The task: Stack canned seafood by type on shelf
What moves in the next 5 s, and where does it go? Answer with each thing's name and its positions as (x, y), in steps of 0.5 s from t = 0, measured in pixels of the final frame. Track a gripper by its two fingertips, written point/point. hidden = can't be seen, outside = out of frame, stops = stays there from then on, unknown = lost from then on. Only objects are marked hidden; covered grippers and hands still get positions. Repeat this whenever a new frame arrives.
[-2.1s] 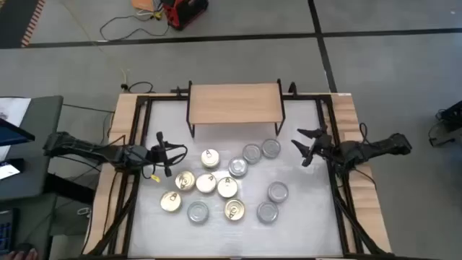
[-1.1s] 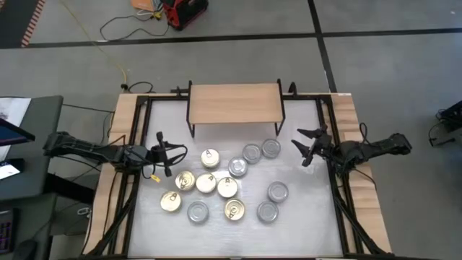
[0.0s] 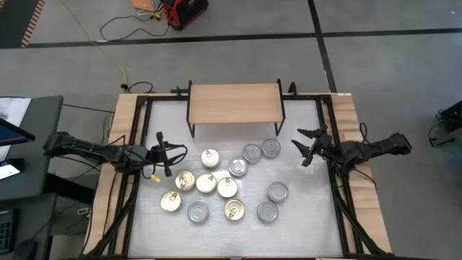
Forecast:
robot's left gripper: (184, 147)/(185, 154) (184, 147)/(185, 154) (184, 147)/(185, 154) (186, 153)/(187, 160) (189, 154)/(189, 161) (192, 158)/(191, 165) (185, 163)/(185, 170) (180, 186)/(180, 193) (175, 170)/(179, 176) (180, 168)/(183, 174) (182, 170)/(183, 173)
robot's right gripper: (292, 140)/(298, 129) (292, 140)/(297, 129) (292, 140)/(298, 129) (292, 139)/(297, 129) (295, 137)/(297, 130) (290, 147)/(290, 138) (272, 155)/(275, 143) (246, 171)/(248, 157) (236, 184)/(238, 169) (234, 189)/(236, 173) (232, 189)/(233, 174)

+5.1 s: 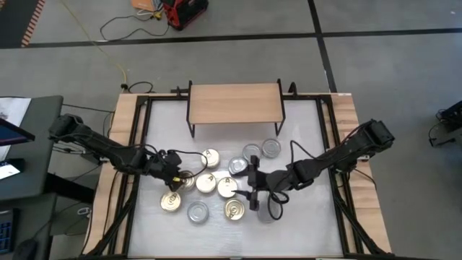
gold pull-tab can: (185, 181) (188, 181) (190, 176) (190, 166) (192, 164) (193, 162) (192, 163) (193, 164) hidden (198, 169) hidden
robot's left gripper: (181, 170)/(183, 173) (183, 172)/(183, 173) (185, 170)/(185, 170) (185, 166)/(185, 166) (186, 163)/(186, 163) (186, 164)/(188, 167) (188, 157)/(193, 163) (188, 157)/(195, 163) (188, 160)/(196, 167) stops
robot's right gripper: (231, 191)/(232, 176) (217, 202)/(216, 187) (205, 196)/(202, 182) (203, 185)/(201, 170) (204, 178)/(204, 165) (207, 174)/(207, 161) (213, 170)/(214, 157) (223, 169)/(223, 156) (243, 152)/(246, 138) (253, 147)/(256, 133) (252, 153)/(256, 139)

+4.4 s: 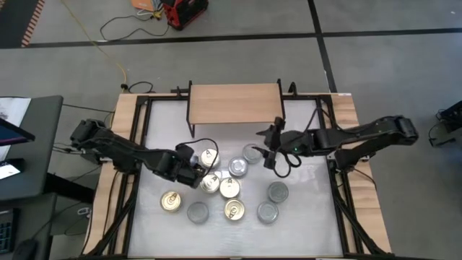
gold pull-tab can: (198, 169) hidden hidden hidden hidden (212, 111) (207, 100) (208, 105) stops
robot's left gripper: (184, 159)/(198, 166) (186, 158)/(199, 166) (188, 165)/(195, 170) (190, 160)/(196, 167) (204, 124)/(207, 134) (209, 109)/(210, 117) (207, 98)/(206, 106) (209, 105)/(207, 117) (208, 130)/(209, 144) (183, 184)/(185, 198) (169, 185)/(172, 195)
robot's right gripper: (252, 147)/(256, 133) (252, 152)/(256, 138) (253, 156)/(256, 142) (253, 157)/(256, 143) (253, 154)/(257, 140) (260, 148)/(266, 135) (261, 151)/(267, 138) (261, 152)/(267, 139) (264, 153)/(270, 140) (260, 155)/(265, 141) (242, 161)/(245, 146)

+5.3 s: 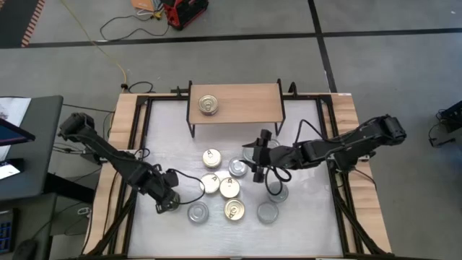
gold pull-tab can: (171, 201) hidden hidden hidden (180, 185) (182, 185) (184, 184) stops
robot's left gripper: (166, 188)/(168, 197) (171, 197)/(171, 207) (183, 185)/(183, 194) (178, 175)/(179, 184) (176, 169)/(177, 177) (180, 175)/(180, 175) (183, 173)/(183, 173) (183, 170)/(183, 170) (183, 170)/(183, 170) (186, 170)/(186, 170) (185, 174)/(185, 174)
robot's right gripper: (240, 160)/(242, 145) (240, 161)/(243, 146) (240, 161)/(243, 146) (240, 161)/(244, 146) (240, 163)/(243, 148) (241, 165)/(243, 150) (241, 176)/(242, 161) (242, 177)/(242, 162) (242, 179)/(242, 164) (238, 184)/(238, 168) (224, 191)/(224, 176)

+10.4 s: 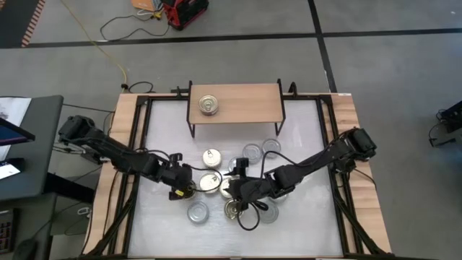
gold pull-tab can: (186, 189) (185, 189) (183, 188) (183, 188) (183, 188) (183, 198) (184, 201) (185, 200) (187, 201) (189, 184) (192, 168)
robot's left gripper: (184, 180)/(184, 180) (185, 179)/(185, 179) (186, 194)/(185, 201) (183, 196)/(183, 203) (184, 199)/(184, 199) (183, 195)/(183, 195) (186, 177)/(186, 179) (183, 188)/(185, 202) (181, 189)/(185, 205) (184, 185)/(185, 194) (194, 136)/(195, 143)
robot's right gripper: (224, 189)/(224, 174) (224, 189)/(224, 174) (225, 189)/(225, 174) (225, 188)/(226, 173) (225, 190)/(226, 175) (225, 193)/(226, 178) (226, 199)/(226, 184) (225, 194)/(225, 179) (225, 194)/(225, 179) (228, 195)/(227, 179) (239, 178)/(242, 163)

